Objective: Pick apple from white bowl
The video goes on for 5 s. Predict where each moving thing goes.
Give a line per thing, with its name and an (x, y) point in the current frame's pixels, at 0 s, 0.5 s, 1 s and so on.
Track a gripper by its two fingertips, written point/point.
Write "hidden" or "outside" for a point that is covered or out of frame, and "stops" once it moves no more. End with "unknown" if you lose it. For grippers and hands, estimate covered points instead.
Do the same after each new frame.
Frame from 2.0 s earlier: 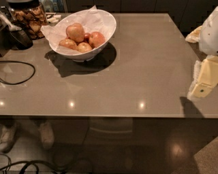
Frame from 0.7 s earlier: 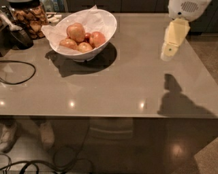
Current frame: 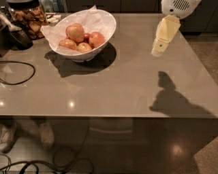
robot gripper: (156, 55)/(158, 38) (142, 46)/(143, 30) (135, 42)/(136, 25) (132, 39)/(133, 23) (125, 34)/(125, 19) (114, 29)/(114, 15) (107, 27)/(107, 13) (103, 30)/(103, 15) (101, 31)/(100, 17) (98, 33)/(97, 19) (97, 35)/(96, 21)

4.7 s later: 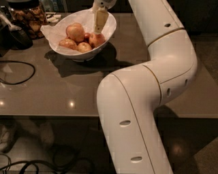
robot gripper: (97, 33)/(96, 19) (97, 36)/(96, 22) (98, 38)/(97, 24) (98, 41)/(97, 27) (98, 43)/(97, 28) (98, 45)/(97, 30) (98, 46)/(97, 31) stops

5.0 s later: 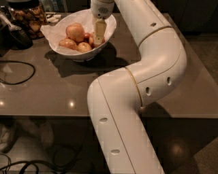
red-yellow apple: (97, 40) (97, 40) (97, 40) (97, 40) (97, 40) (97, 40) (97, 40) (97, 40) (97, 40) (96, 38) (95, 34)
robot gripper: (97, 47)/(96, 31) (97, 47)/(96, 32) (97, 47)/(95, 32) (97, 48)/(95, 33) (97, 48)/(96, 33) (98, 49)/(96, 34) (98, 50)/(97, 36) (98, 49)/(97, 37) (98, 49)/(97, 37) (98, 47)/(97, 37) (97, 42)/(96, 33)

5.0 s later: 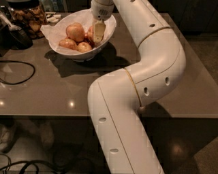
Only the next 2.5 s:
red-yellow apple: (95, 34) (95, 29) (93, 23) (91, 15) (87, 8) (84, 5)
robot gripper: (97, 42)/(96, 33) (96, 38)/(95, 28) (95, 32)/(94, 22) (93, 25)/(92, 14) (90, 20)/(89, 8) (88, 17)/(87, 4)

